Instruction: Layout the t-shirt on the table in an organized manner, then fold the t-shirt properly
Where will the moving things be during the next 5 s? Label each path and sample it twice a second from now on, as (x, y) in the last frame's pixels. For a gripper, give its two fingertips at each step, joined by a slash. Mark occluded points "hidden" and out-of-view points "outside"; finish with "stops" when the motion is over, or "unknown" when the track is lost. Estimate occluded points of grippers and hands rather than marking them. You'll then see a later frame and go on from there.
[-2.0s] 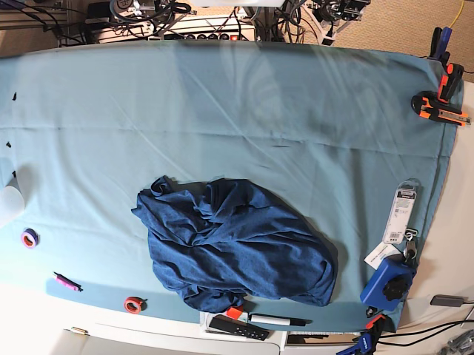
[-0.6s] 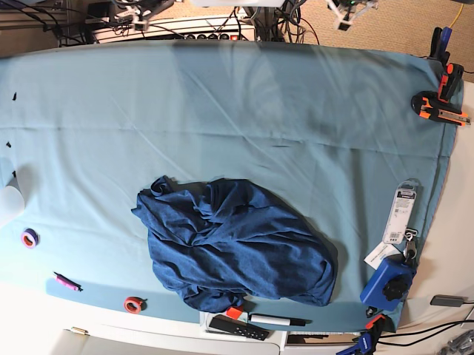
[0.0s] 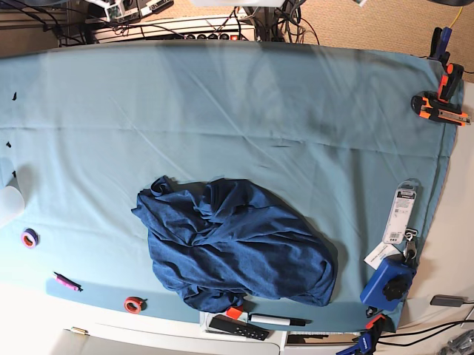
dark blue t-shirt: (234, 245) (234, 245) (234, 245) (234, 245) (234, 245) (234, 245) (234, 245) (234, 244) (228, 229) (225, 215) (223, 201)
robot's left gripper: outside (345, 36)/(345, 36) (364, 94)/(363, 94) (370, 153)/(369, 153) (385, 181)/(384, 181) (380, 179)/(379, 178) (380, 179)/(379, 178) (380, 178)/(379, 178) (380, 178)/(379, 178) (379, 177)/(378, 177) (387, 182)/(369, 174)
robot's right gripper: (128, 3)/(128, 3) (136, 38)/(136, 38) (128, 105)/(127, 105) (134, 156)/(133, 156) (143, 199)/(142, 199) (189, 218)/(167, 222) (217, 236)/(196, 241) (208, 231)/(206, 231) (196, 149)/(194, 149) (170, 78)/(168, 79) (201, 165)/(175, 178)

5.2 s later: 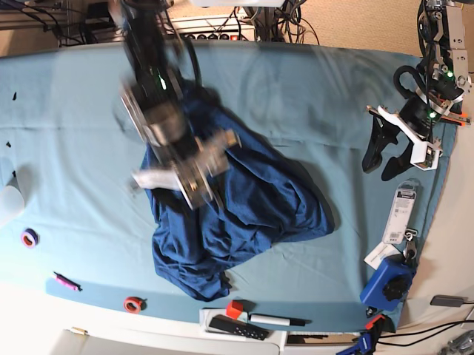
dark blue t-shirt: (222, 196) (219, 194) (216, 192) (210, 192) (200, 192) (198, 183) (194, 168) (194, 167) (196, 166) (206, 157) (216, 149)
robot's left gripper: (387, 182)/(370, 175) (387, 182)/(369, 174) (388, 194)/(371, 186) (388, 195)/(371, 187) (387, 193)/(370, 185) (387, 193)/(370, 185) (387, 193)/(370, 186) (370, 188)/(353, 180) (345, 186)/(328, 176) (350, 192)/(333, 183) (354, 190)/(337, 182)
robot's right gripper: (220, 205)/(195, 217) (206, 274)/(187, 283) (178, 250)/(176, 252) (101, 286)/(98, 287) (130, 179)/(128, 180) (151, 109)/(148, 110) (205, 83)/(182, 98) (205, 187)/(179, 194) (198, 204)/(189, 205) (220, 222)/(217, 223) (287, 128)/(285, 130)

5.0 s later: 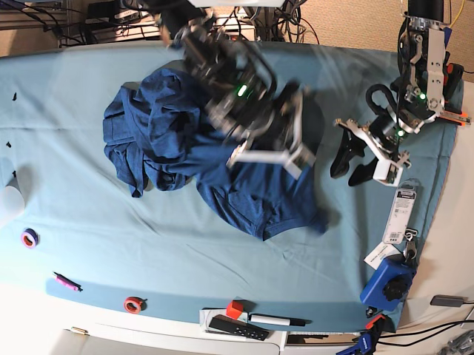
dark blue t-shirt: (216, 149) (216, 149) (216, 149) (216, 149) (216, 149) (212, 149) (203, 148) (193, 147) (174, 141) (147, 134) (139, 129)
robot's left gripper: (354, 190)/(337, 182) (355, 198)/(338, 191) (355, 198)/(338, 191) (382, 228)/(364, 222) (390, 235)/(371, 229) (389, 235)/(371, 229) (389, 235)/(370, 229) (376, 233)/(358, 225) (340, 225)/(323, 216) (254, 214)/(239, 199) (179, 215)/(167, 204)
robot's right gripper: (287, 128)/(285, 130) (286, 120)/(283, 122) (305, 115)/(286, 136) (314, 145)/(295, 164) (309, 168)/(291, 186) (313, 164)/(296, 180) (295, 187)/(294, 188) (207, 184)/(205, 185) (66, 151)/(65, 151) (20, 107)/(19, 107) (44, 81)/(43, 80)

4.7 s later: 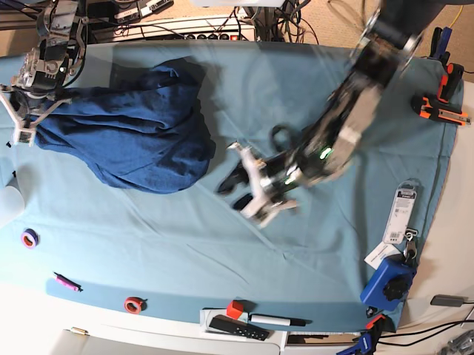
dark blue t-shirt: (136, 132) (139, 129) (139, 130) (141, 135) (143, 168) (183, 239) (262, 253) (279, 249) (180, 222) (177, 209) (186, 213)
robot's left gripper: (228, 212)/(214, 200) (173, 225)/(161, 215) (178, 194)/(166, 183) (151, 240)/(150, 239) (158, 317)/(157, 316) outside outside outside (167, 321)/(166, 321) (157, 321)/(145, 311) (168, 291)/(153, 279)
robot's right gripper: (29, 101)/(28, 101) (47, 75)/(46, 75) (49, 74)/(48, 73) (50, 90)/(49, 90) (73, 177)/(72, 177) (109, 298)/(108, 298) (323, 275)/(322, 276) (194, 286)/(192, 286) (54, 183)/(53, 183) (77, 183)/(76, 183) (90, 193)/(89, 193)

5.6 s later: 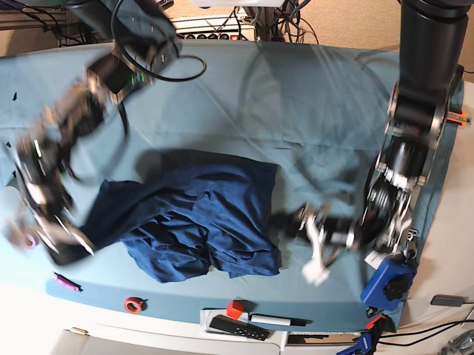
dark blue t-shirt: (196, 218) (196, 242) (196, 265) (193, 267) (189, 263) (187, 261) (188, 259) (199, 255) (203, 265) (213, 269) (205, 260)
robot's left gripper: (282, 225)/(272, 219) (289, 219)/(279, 212) (308, 206)/(294, 199) (260, 201)/(245, 190) (229, 197)/(213, 182) (228, 194)/(227, 193) (293, 225)/(292, 223) (337, 285)/(335, 283) (359, 333)/(357, 332) outside (324, 309)/(323, 308)
robot's right gripper: (93, 283)/(92, 282) outside outside outside outside outside outside (61, 319)/(59, 319) (59, 297)/(58, 297) (85, 290)/(84, 290) (88, 280)/(87, 280)

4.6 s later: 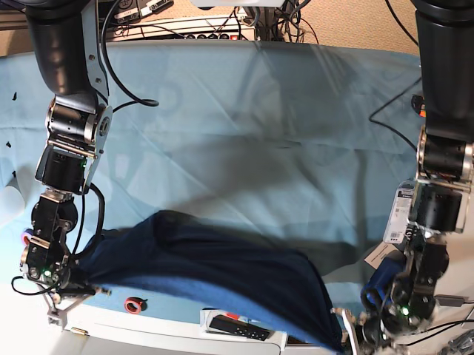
dark blue t-shirt: (215, 269) (203, 257) (217, 260) (226, 245) (226, 217) (210, 200) (189, 197) stops
robot's left gripper: (350, 354)/(348, 353) (314, 308)/(313, 307) (332, 301)/(330, 300) (391, 296)/(391, 295) (397, 220)/(397, 219) (376, 230)/(375, 229) (325, 255)/(323, 254) (284, 267)/(282, 265) (318, 285)/(294, 267) (327, 246)/(315, 224) (317, 225)/(303, 207)
robot's right gripper: (87, 284)/(86, 284) (89, 278)/(88, 277) (122, 249)/(121, 249) (129, 216)/(128, 216) (128, 152)/(127, 152) (54, 145)/(53, 145) (46, 145)/(45, 145) (42, 175)/(41, 174) stops

